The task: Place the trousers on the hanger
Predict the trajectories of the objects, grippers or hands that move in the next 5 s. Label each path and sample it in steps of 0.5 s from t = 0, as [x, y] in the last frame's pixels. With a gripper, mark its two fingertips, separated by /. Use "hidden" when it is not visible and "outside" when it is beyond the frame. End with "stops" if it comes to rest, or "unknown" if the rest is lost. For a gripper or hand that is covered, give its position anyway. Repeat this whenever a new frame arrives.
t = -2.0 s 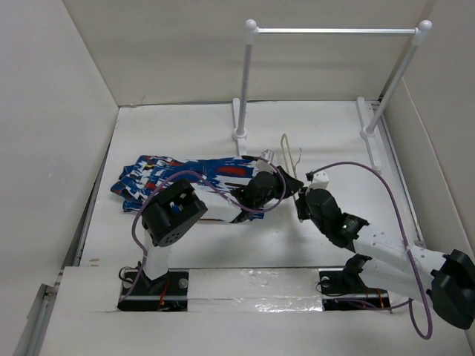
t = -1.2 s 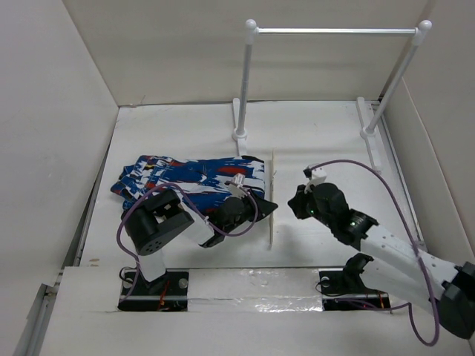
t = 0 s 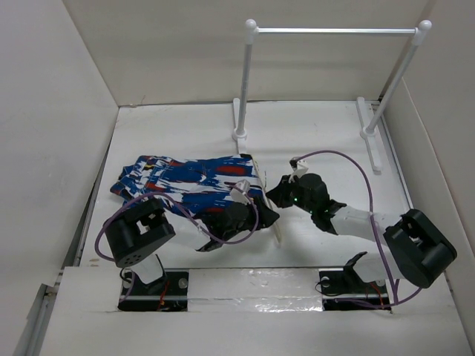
blue patterned trousers: [191, 187] [191, 187] [191, 187] [191, 187] [190, 186] [186, 185] [185, 185] [185, 187] [186, 188] [210, 191] [236, 191]
cream clothes hanger: [266, 199] [269, 197] [270, 199] [260, 203] [255, 199] stops
robot's left gripper: [268, 216]/[278, 215] [277, 220]/[283, 220] [266, 227]/[268, 226] [257, 222]/[259, 221] [254, 217]/[256, 216] [252, 214]/[254, 214] [251, 214]/[253, 214] [248, 214]/[250, 213] [248, 212]/[250, 211] [253, 208]/[255, 207] [248, 215]/[250, 214]
robot's right gripper: [265, 194]/[265, 194] [267, 195]/[267, 195] [263, 195]/[275, 192] [271, 198]/[272, 197] [256, 200]/[262, 198] [258, 196]/[258, 196] [253, 178]/[258, 177] [248, 187]/[256, 184] [252, 192]/[252, 192] [278, 193]/[278, 193] [310, 186]/[310, 186]

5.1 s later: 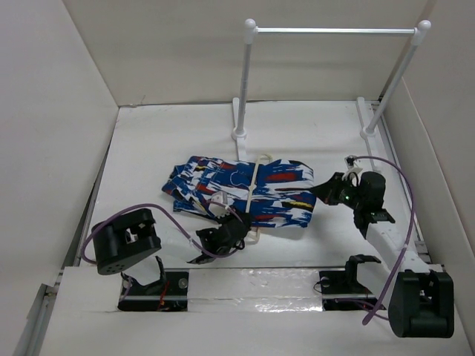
blue patterned trousers: [241, 191] [251, 191] [243, 197] [241, 205] [237, 201] [234, 183] [259, 148] [298, 105] [321, 85] [329, 81] [323, 90]
cream clothes hanger: [253, 197] [245, 194] [242, 195] [243, 198] [240, 195] [240, 178] [263, 139] [297, 88] [320, 64] [330, 60] [327, 70]
robot's left gripper: [246, 214]/[248, 213] [238, 209]/[240, 209] [239, 210]/[241, 210] [239, 213]/[241, 213] [238, 214]/[240, 214] [232, 203]/[240, 204] [206, 185]/[215, 184] [187, 177]/[199, 176] [190, 179]/[204, 178] [206, 188]/[222, 187] [230, 178]/[248, 177]
robot's right gripper: [312, 188]/[312, 188] [325, 189]/[325, 189] [302, 177]/[315, 174] [240, 202]/[250, 200] [230, 201]/[233, 201] [228, 191]/[229, 191] [252, 142]/[253, 142] [285, 89]/[286, 90] [310, 68]/[310, 69] [322, 57]/[322, 59] [325, 62]/[325, 74]

